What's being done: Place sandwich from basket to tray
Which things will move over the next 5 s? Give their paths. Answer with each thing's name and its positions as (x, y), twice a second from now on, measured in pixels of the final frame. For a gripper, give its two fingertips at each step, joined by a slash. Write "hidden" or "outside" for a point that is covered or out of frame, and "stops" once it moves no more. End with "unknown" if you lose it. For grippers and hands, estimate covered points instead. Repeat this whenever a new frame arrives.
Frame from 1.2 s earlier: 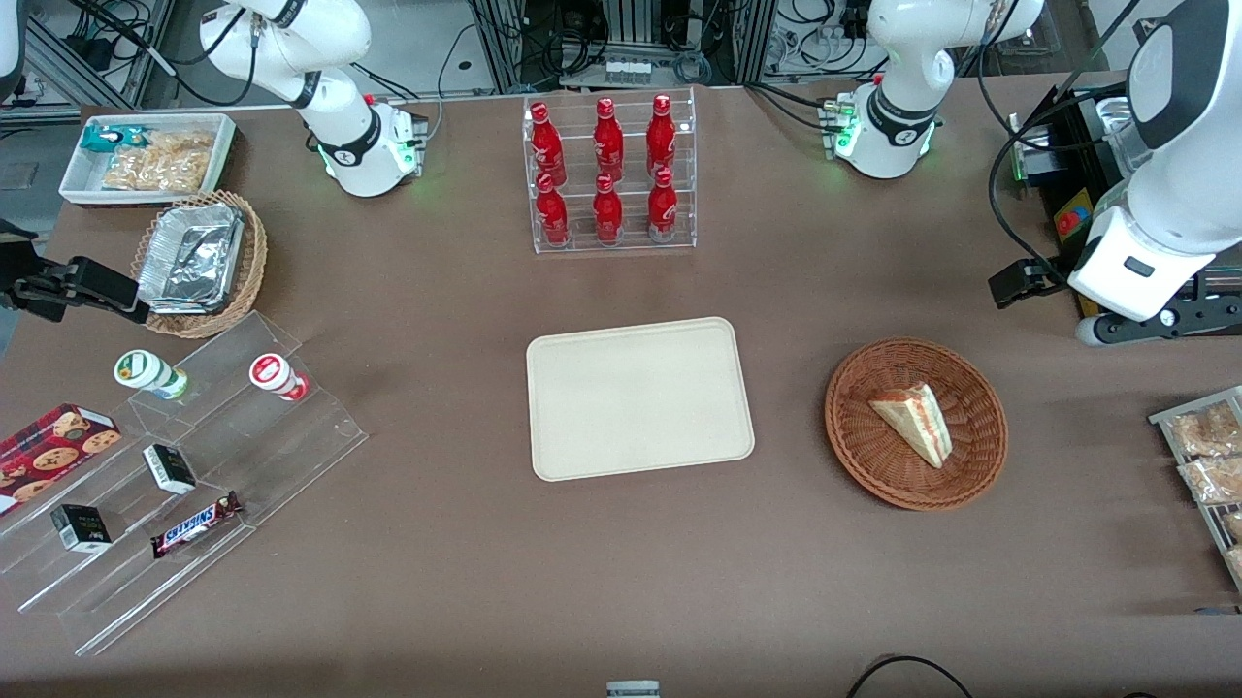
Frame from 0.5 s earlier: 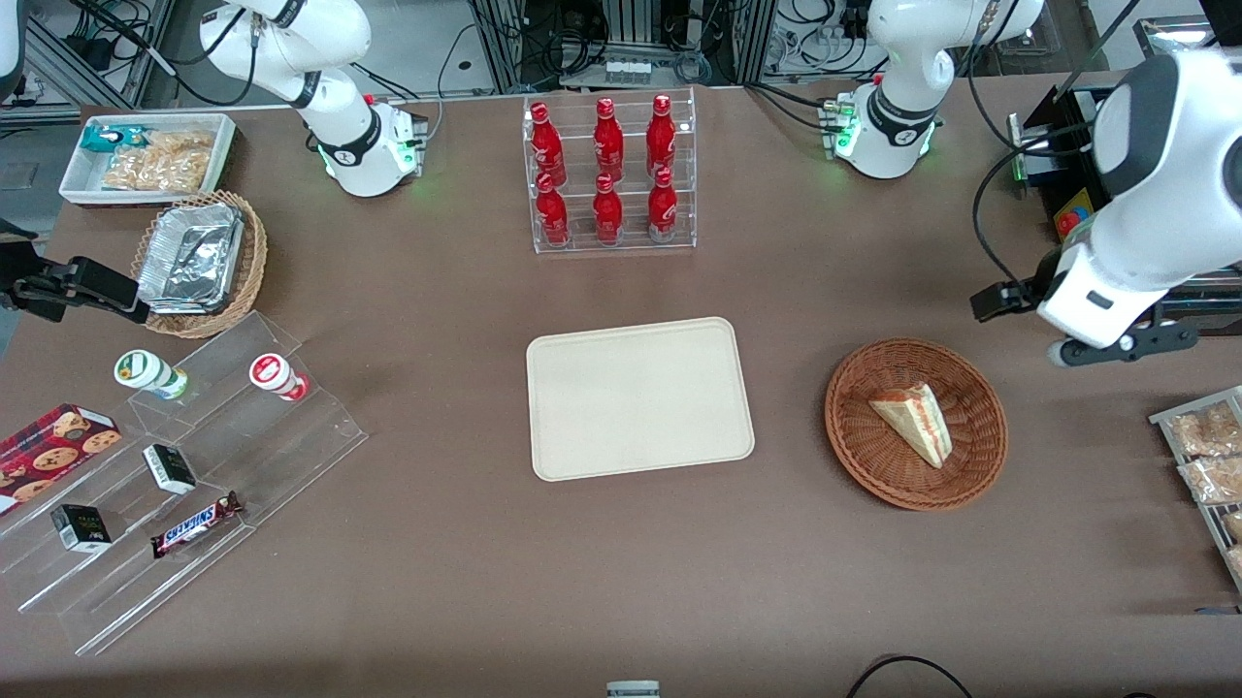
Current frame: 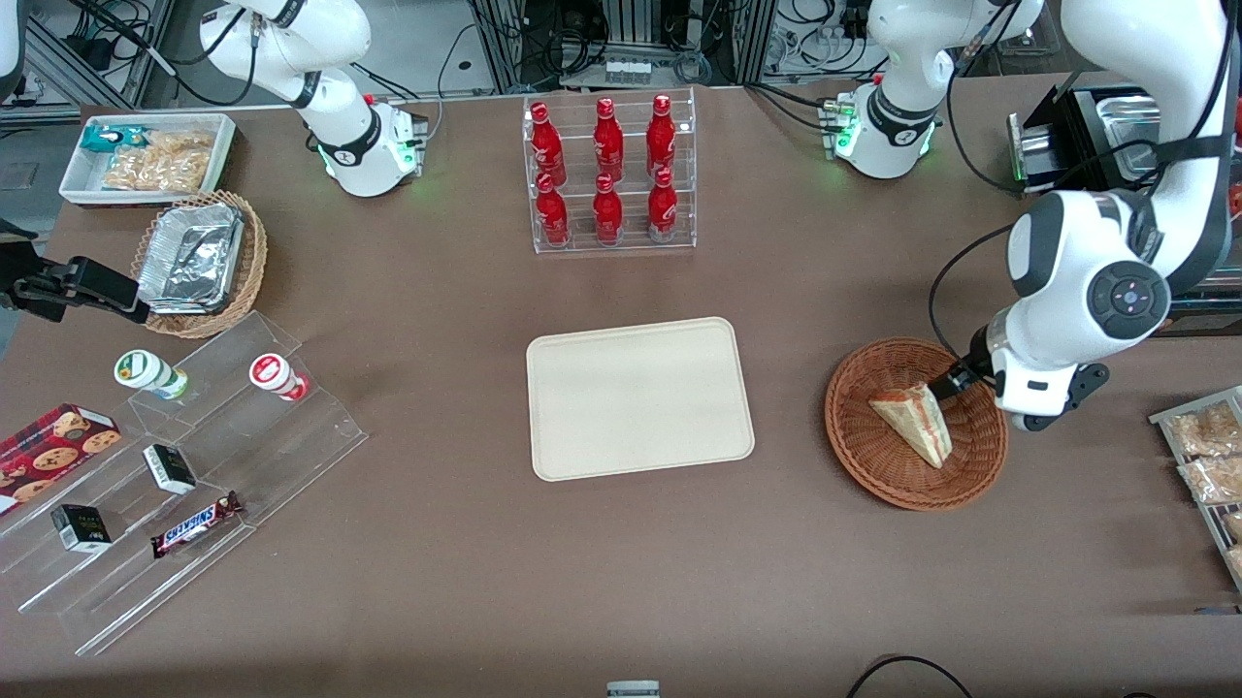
wrapped triangular sandwich: (916, 421) (916, 421) (916, 421) (916, 422) (914, 429) (911, 443) (779, 423) (719, 422) (648, 411) (645, 416) (642, 420)
gripper: (937, 386)/(982, 351) (929, 422)/(961, 380) (908, 431)/(937, 389) (894, 433)/(922, 394) (901, 424)/(912, 411) (903, 428)/(909, 423) (773, 400)/(781, 397) (710, 397)/(718, 395) (640, 384)/(648, 383) (636, 401)/(648, 398) (615, 414)/(664, 404)

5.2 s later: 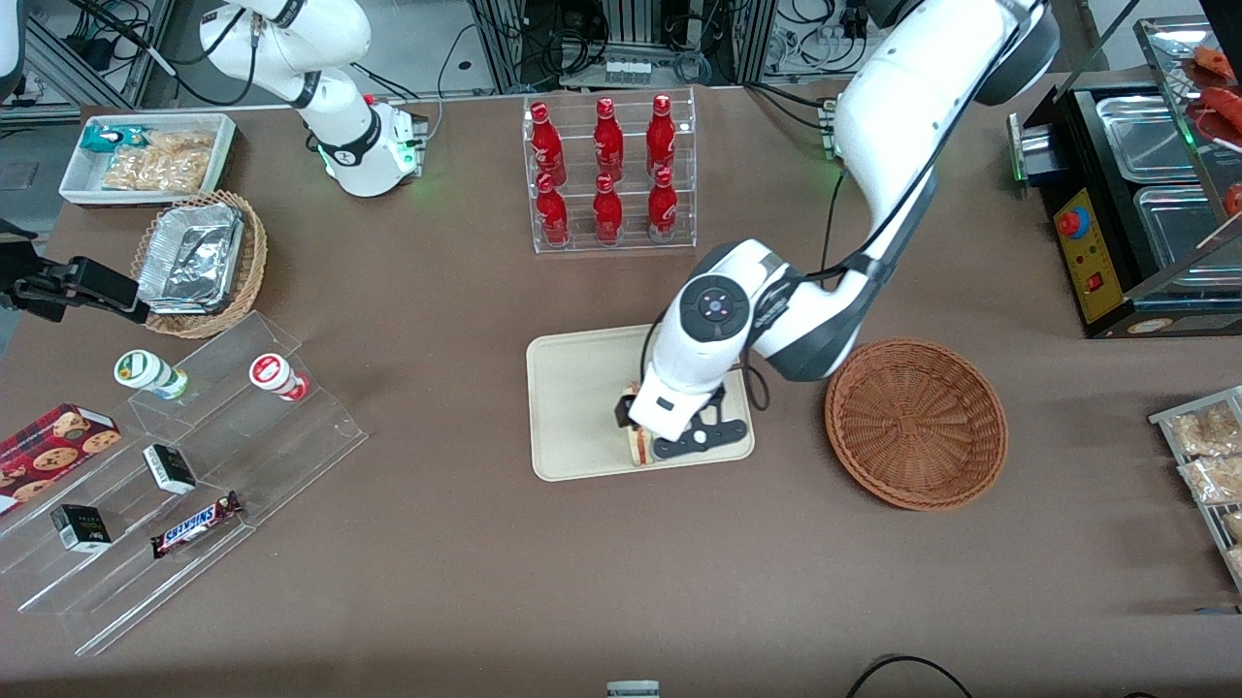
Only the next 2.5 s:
gripper: (636, 427)/(691, 413) (780, 433)/(840, 413) (926, 420)/(986, 401) (948, 414)/(1009, 395) (1025, 337)/(1097, 319) (997, 273)/(1076, 259)

